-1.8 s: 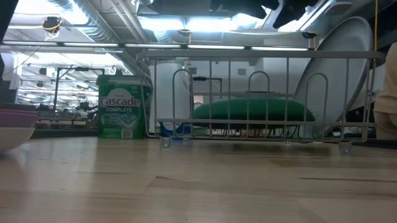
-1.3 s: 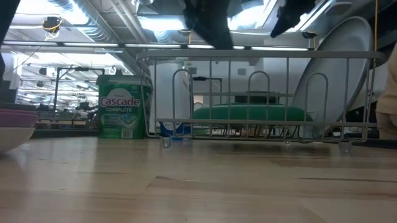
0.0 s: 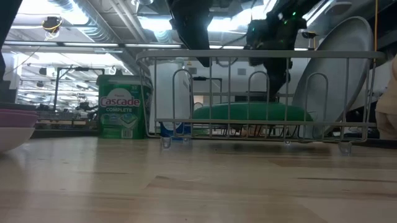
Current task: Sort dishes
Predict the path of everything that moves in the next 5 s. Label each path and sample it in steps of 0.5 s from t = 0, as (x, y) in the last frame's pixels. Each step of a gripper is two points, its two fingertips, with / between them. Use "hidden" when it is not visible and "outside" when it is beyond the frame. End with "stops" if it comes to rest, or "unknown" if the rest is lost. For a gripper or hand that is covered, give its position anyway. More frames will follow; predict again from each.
robot's left gripper: (206, 66)/(208, 66) (206, 66)/(208, 67) (207, 94)/(207, 96) (208, 99)/(207, 101) (207, 100)/(207, 102) (207, 101)/(206, 102) (207, 101)/(206, 101) (207, 100)/(207, 101) (208, 103)/(206, 104) (208, 104)/(205, 106) (208, 80)/(205, 81)
robot's right gripper: (267, 91)/(269, 96) (266, 107)/(269, 111) (263, 110)/(266, 114) (263, 111)/(266, 114) (266, 110)/(269, 114) (272, 110)/(276, 114) (258, 102)/(262, 106) (259, 112)/(264, 114) (267, 111)/(273, 114) (268, 120)/(273, 122) (268, 121)/(273, 123)

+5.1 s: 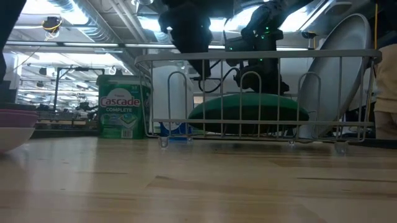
green plate: (249, 113) (249, 113) (249, 113) (249, 113) (248, 114) (248, 114) (248, 113) (248, 112) (252, 110) (255, 104) (259, 98)
robot's left gripper: (207, 76)/(204, 77) (209, 76)/(201, 78) (208, 81)/(197, 83) (203, 95)/(189, 97) (212, 106)/(198, 108) (203, 107)/(195, 108) (195, 113)/(194, 113) (201, 118)/(201, 118) (211, 105)/(210, 105) (213, 89)/(213, 89) (222, 74)/(222, 74)
robot's right gripper: (268, 121)/(273, 123) (268, 121)/(274, 123) (268, 121)/(274, 123) (268, 121)/(273, 123) (267, 121)/(273, 123) (267, 121)/(272, 123) (267, 121)/(272, 123) (267, 121)/(273, 123) (261, 110)/(266, 113) (265, 108)/(271, 110) (269, 102)/(274, 104)

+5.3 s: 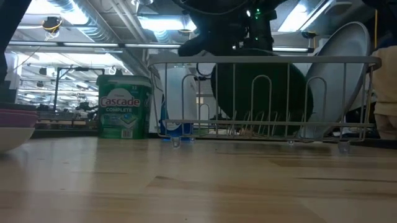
green plate: (262, 92) (267, 87) (268, 87) (269, 86) (272, 85) (272, 85) (275, 83) (284, 83) (295, 84) (299, 85) (299, 85)
robot's left gripper: (231, 64)/(231, 64) (237, 60)/(237, 60) (234, 62)/(234, 63) (235, 64)/(235, 64) (245, 56)/(245, 56) (246, 55)/(246, 55) (251, 50)/(251, 50) (254, 49)/(254, 49) (262, 43)/(262, 43) (266, 39)/(266, 39) (248, 7)/(248, 7)
robot's right gripper: (263, 91)/(267, 93) (263, 78)/(267, 80) (266, 73)/(270, 74) (273, 51)/(277, 53) (281, 25)/(286, 31) (291, 45)/(296, 49) (296, 47)/(302, 53) (296, 31)/(301, 41) (295, 24)/(300, 35) (279, 6)/(284, 16) outside/(279, 4)

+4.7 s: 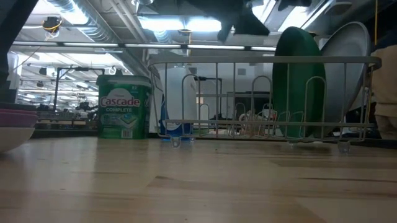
dark gray plate: (9, 108) (9, 108) (9, 108) (9, 108) (9, 108) (9, 108) (10, 108) (12, 108) (12, 108) (35, 94) (71, 72)
pink plate: (10, 115) (10, 115) (10, 115) (10, 115) (10, 115) (10, 115) (11, 115) (13, 115) (13, 115) (34, 108) (51, 104)
purple plate: (11, 123) (11, 123) (11, 123) (11, 123) (11, 123) (11, 123) (12, 123) (13, 123) (13, 123) (34, 124) (50, 125)
cream plate: (9, 139) (9, 139) (9, 139) (9, 139) (9, 139) (9, 139) (10, 139) (11, 139) (11, 139) (31, 145) (47, 150)
robot's left gripper: (268, 33)/(268, 33) outside (121, 8)/(120, 3) (80, 42)/(68, 39) (38, 87)/(18, 85) (27, 105)/(4, 106) (26, 117)/(2, 118) (19, 118)/(14, 118) (15, 117)/(14, 117) (48, 99)/(48, 99) (78, 76)/(78, 76)
robot's right gripper: outside/(280, 9) outside/(278, 5) outside outside outside outside outside outside/(309, 12) outside/(303, 1) outside/(300, 6) (308, 7)/(303, 26)

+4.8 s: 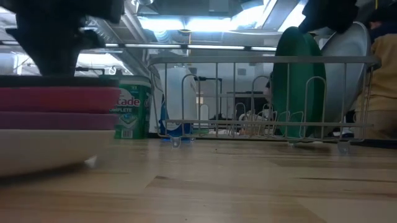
dark gray plate: (53, 84) (98, 56) (144, 28) (214, 5) hidden hidden hidden (260, 9) (267, 26) (272, 44) (273, 63)
robot's left gripper: (63, 93)/(63, 93) (98, 53)/(98, 53) outside outside outside outside outside (252, 13)/(252, 13) (256, 25)/(256, 25) (260, 32)/(260, 32) (267, 48)/(267, 48)
robot's right gripper: (304, 6)/(300, 24) outside/(297, 16) outside outside outside outside outside outside outside stops

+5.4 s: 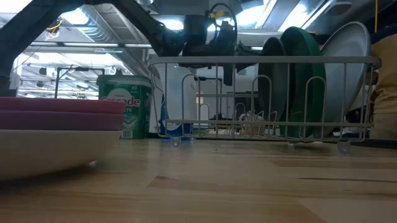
dark gray plate: (273, 80) (273, 86) (276, 99) (277, 102) stops
robot's left gripper: (265, 57)/(265, 57) (264, 68)/(264, 68) (268, 69)/(268, 71) (268, 68)/(268, 72) (257, 39)/(258, 41) (187, 12)/(183, 2) (98, 57)/(85, 49) (93, 106)/(78, 103) (89, 106)/(75, 103) (87, 106)/(73, 101) (87, 120)/(74, 116)

